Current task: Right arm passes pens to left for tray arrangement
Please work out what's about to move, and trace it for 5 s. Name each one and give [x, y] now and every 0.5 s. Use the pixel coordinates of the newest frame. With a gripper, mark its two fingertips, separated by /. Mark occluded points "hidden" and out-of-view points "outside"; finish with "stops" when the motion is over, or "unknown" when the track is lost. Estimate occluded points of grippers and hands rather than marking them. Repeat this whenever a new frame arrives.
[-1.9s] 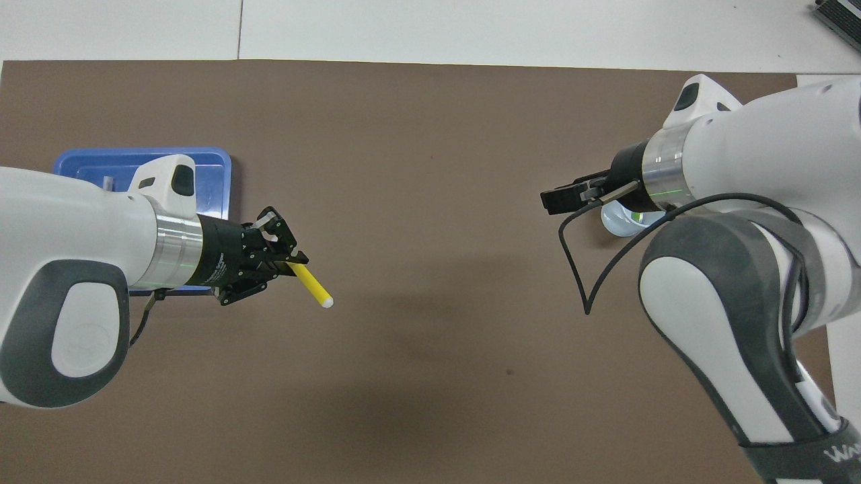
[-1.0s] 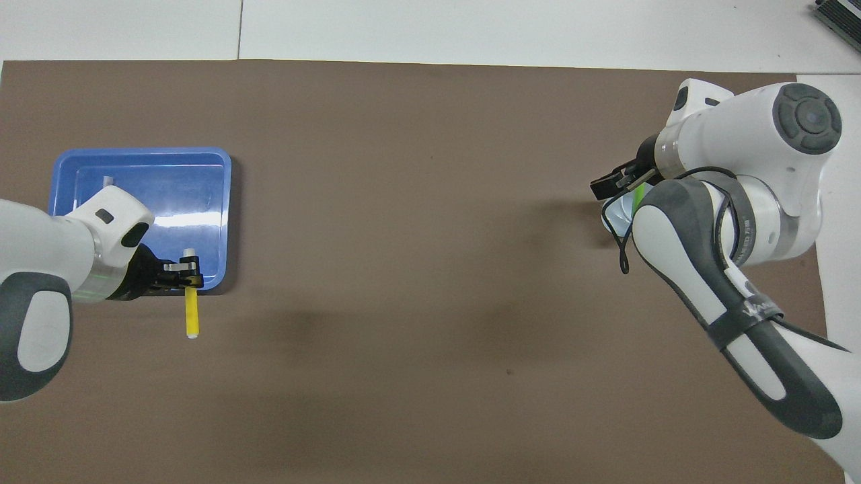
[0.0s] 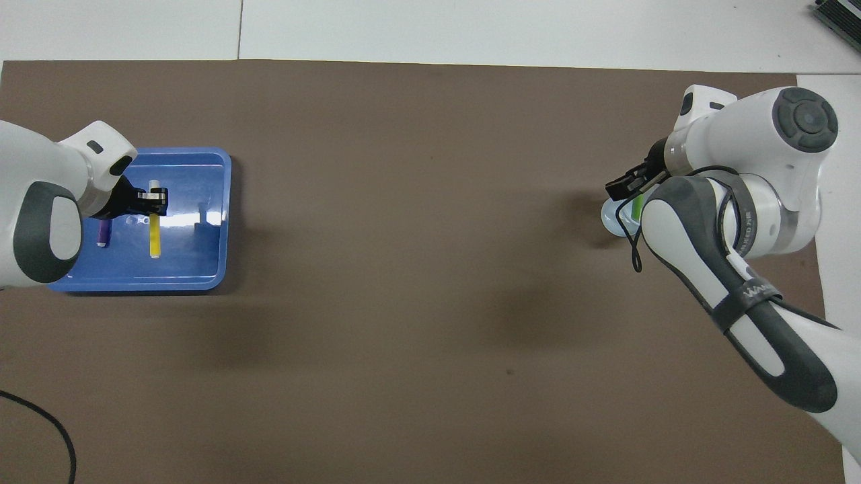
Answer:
yellow pen: [155, 219] [142, 216] [144, 217] [138, 221] [141, 221] [143, 222] [138, 222] stops
green pen: [639, 204] [639, 204] [639, 204] [639, 204] [639, 204] [640, 204] [643, 200] [644, 195] [603, 212] [554, 229] [444, 241]
robot's left gripper: [158, 207]/[148, 208] [148, 206]/[138, 206] [149, 206]/[140, 206] [144, 210]/[135, 210] [147, 211]/[138, 211] [149, 211]/[136, 211] [152, 211]/[131, 211] [160, 210]/[114, 210] stops
robot's right gripper: [646, 164]/[610, 188] [644, 167]/[619, 186] [642, 169]/[623, 184] [639, 172]/[626, 183] [638, 177]/[631, 183] [639, 179]/[631, 185] [643, 174]/[635, 180] [647, 162]/[637, 171] [613, 176]/[602, 183] [564, 194]/[552, 195] [471, 213]/[459, 207]

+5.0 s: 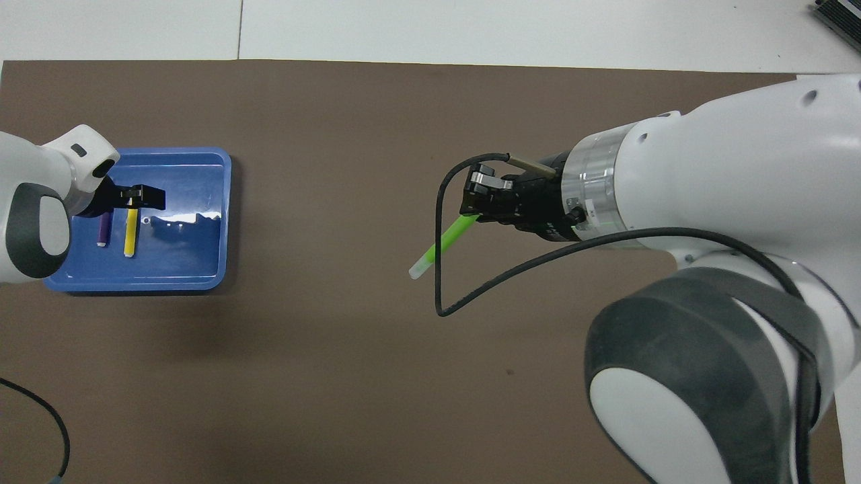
green pen: [445, 241] [394, 248] [356, 262] [343, 271] [325, 251] [344, 227] [346, 222] stops
robot's left gripper: [159, 203]/[111, 206] [182, 203]/[140, 228] [180, 190]/[149, 235] [178, 179]/[162, 239] [219, 187]/[218, 249] [265, 168]/[276, 228] [301, 172]/[316, 231] [329, 185]/[342, 243] [343, 197]/[352, 241] [339, 202]/[345, 230] [345, 214]/[348, 228]
robot's right gripper: [474, 213]/[462, 207] [422, 226]/[412, 216] [395, 243]/[385, 234] [381, 250]/[371, 240] [370, 229]/[361, 220] [380, 212]/[372, 204] [382, 211]/[374, 203] [383, 211]/[375, 203] [385, 210]/[376, 202] stops

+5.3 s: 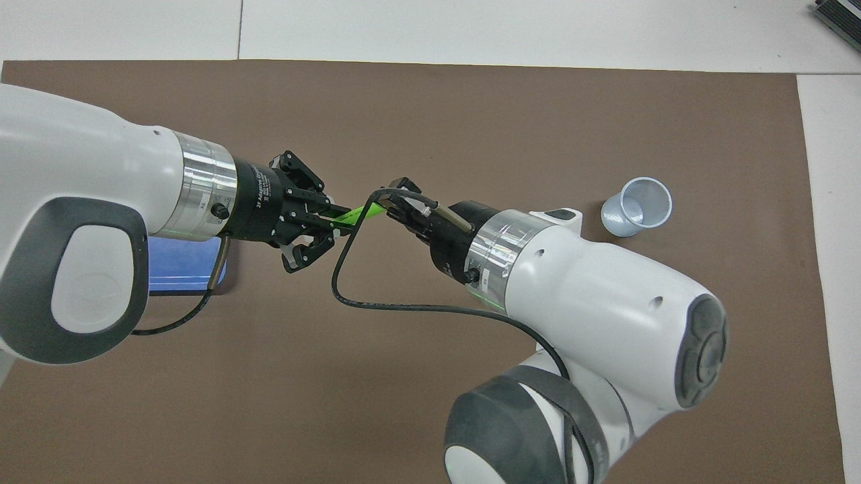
green pen: [348, 218] [331, 245] [318, 269] [290, 283] [219, 276] [183, 254] [170, 235] [168, 218] [176, 214] [183, 221] [186, 227]
robot's left gripper: [345, 214]/[347, 228] [315, 215]/[315, 229] [319, 259]/[313, 271] [281, 271]/[272, 281] [215, 267]/[204, 272] [191, 242]/[180, 244] [173, 228]/[163, 230] [171, 209]/[161, 210] [182, 207]/[172, 207] [188, 214]/[178, 215] [191, 221]/[182, 222]
robot's right gripper: [390, 206]/[379, 196] [425, 231]/[376, 196] [512, 213]/[453, 204] [561, 222]/[496, 229] [647, 206]/[580, 224] [698, 183]/[629, 208] [711, 179]/[646, 201] [717, 186]/[650, 208] [711, 196]/[643, 208] [783, 191]/[714, 198] [799, 191]/[729, 200]

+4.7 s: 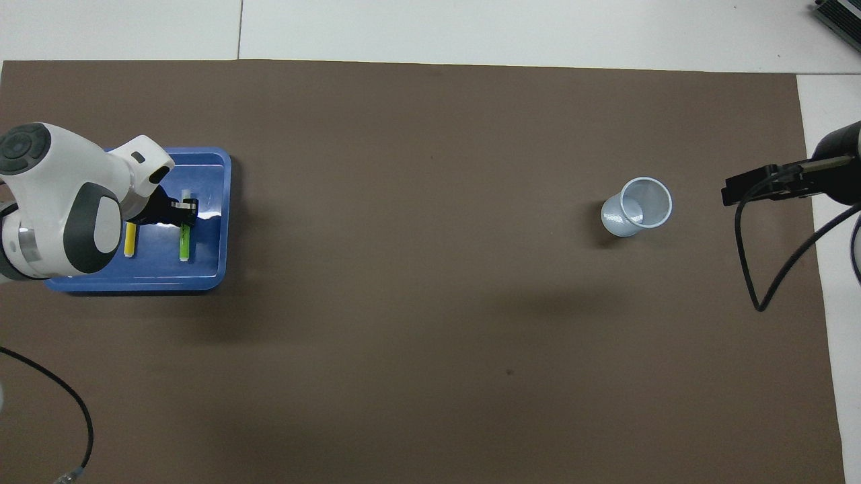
robot's left gripper: [190, 219]/[181, 220] [191, 221]/[182, 222] [191, 221]/[182, 222] [193, 221]/[180, 222] [203, 219]/[166, 222] [203, 218]/[163, 220] [198, 208]/[151, 210] [179, 194]/[126, 196] [133, 184]/[69, 185] [88, 205]/[11, 206] [99, 242]/[21, 239]
robot's right gripper: [798, 190]/[727, 197] [802, 191]/[731, 200] [806, 191]/[735, 200] [801, 195]/[729, 206] [802, 200]/[730, 212] [798, 200]/[726, 212] stops

